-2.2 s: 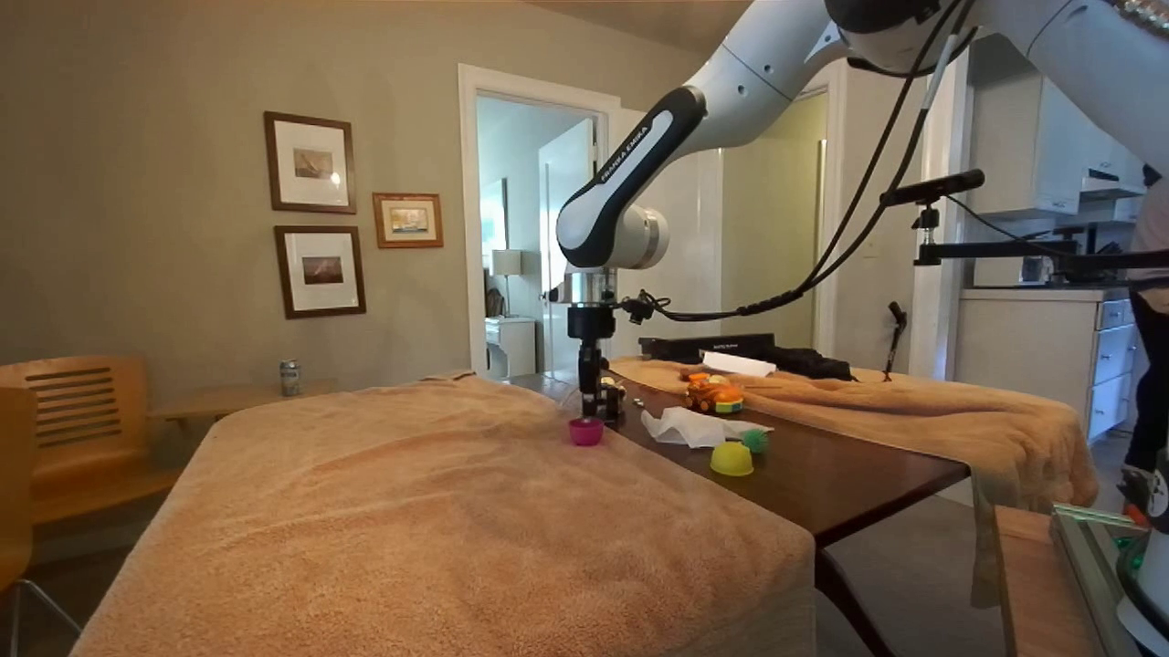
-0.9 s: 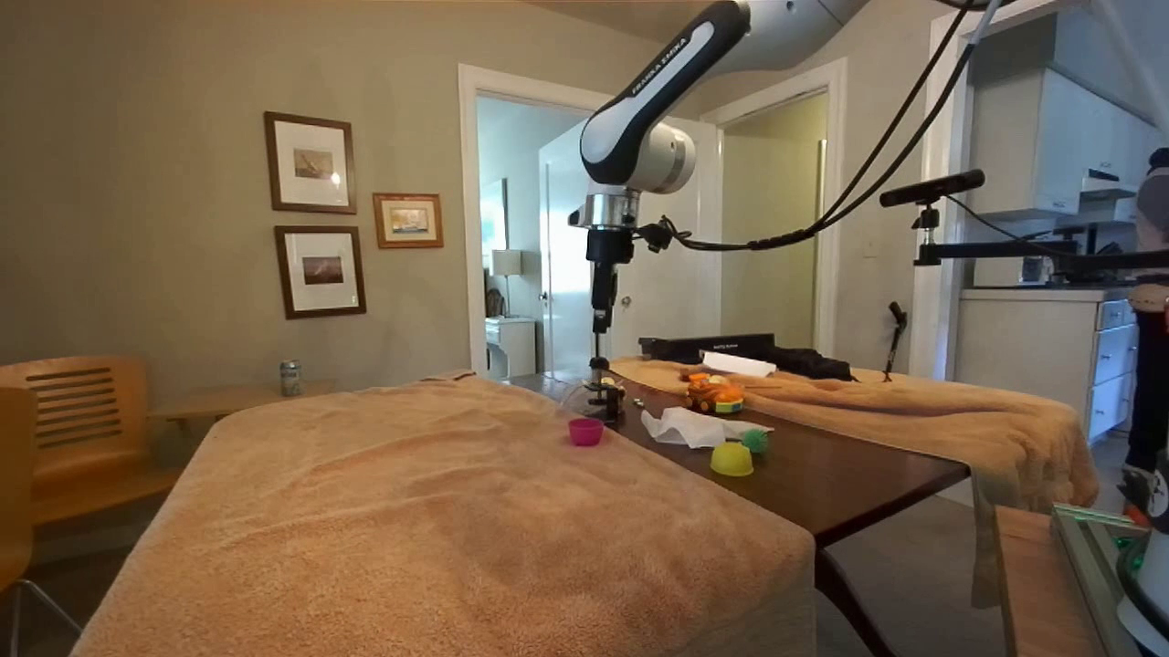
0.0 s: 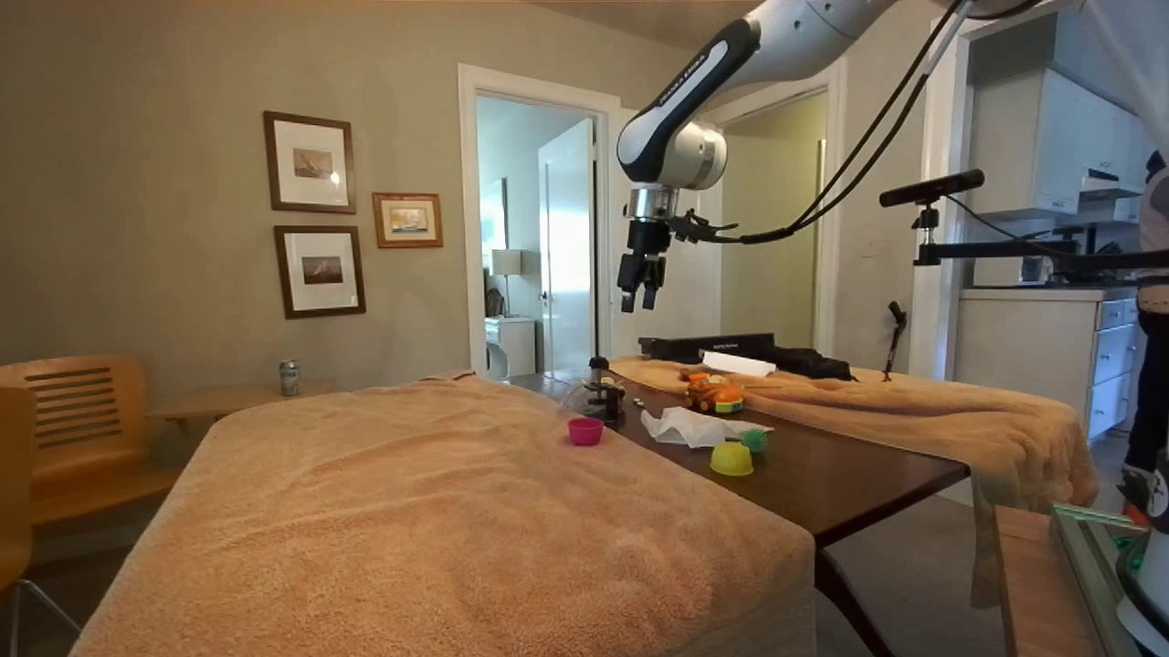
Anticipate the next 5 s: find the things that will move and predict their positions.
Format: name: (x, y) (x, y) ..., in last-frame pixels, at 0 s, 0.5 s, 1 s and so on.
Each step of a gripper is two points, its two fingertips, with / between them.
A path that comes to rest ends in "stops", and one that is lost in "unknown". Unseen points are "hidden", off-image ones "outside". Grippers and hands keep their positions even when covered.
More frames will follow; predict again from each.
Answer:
gripper: (648, 308)/(629, 312) (652, 317)/(625, 320) (655, 320)/(626, 323) (650, 332)/(618, 334) (638, 348)/(607, 352) (630, 364)/(599, 369) (627, 374)/(596, 380) (626, 381)/(595, 387) (627, 386)/(598, 391) (621, 390)/(605, 393) (622, 391)/(608, 393)

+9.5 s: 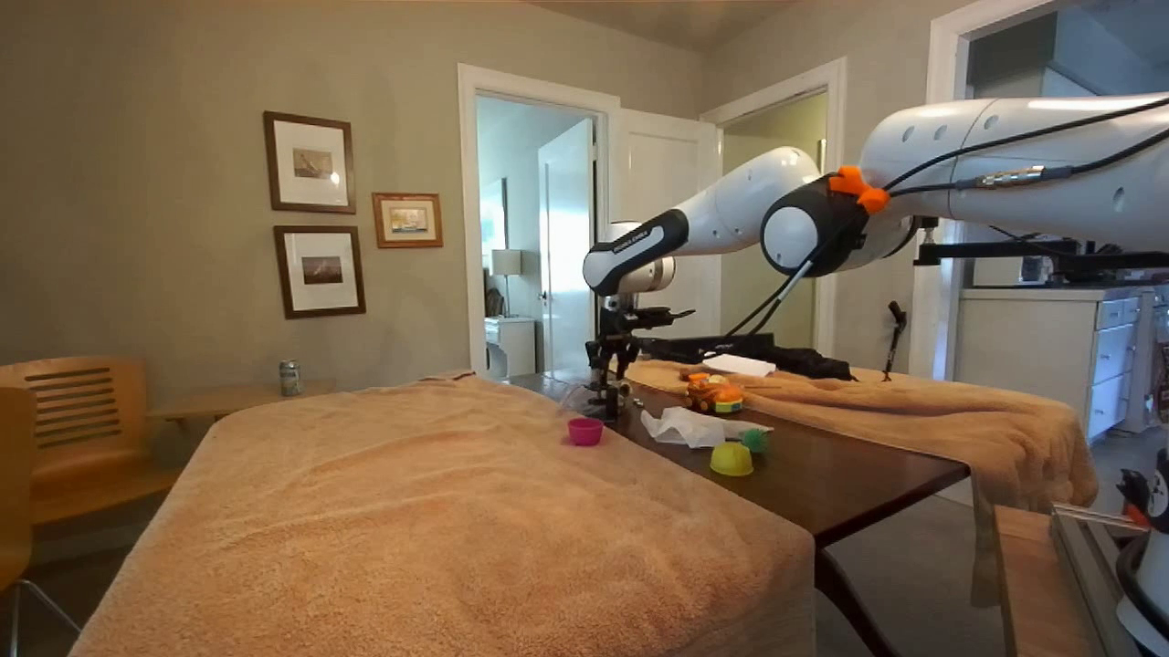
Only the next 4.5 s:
gripper: (620, 378)/(605, 382) (626, 364)/(594, 370) (624, 330)/(589, 334) (627, 309)/(592, 312) (628, 312)/(591, 315) (633, 317)/(596, 320) (659, 316)/(622, 320) (701, 307)/(662, 309) (731, 300)/(689, 300) (732, 301)/(690, 302)

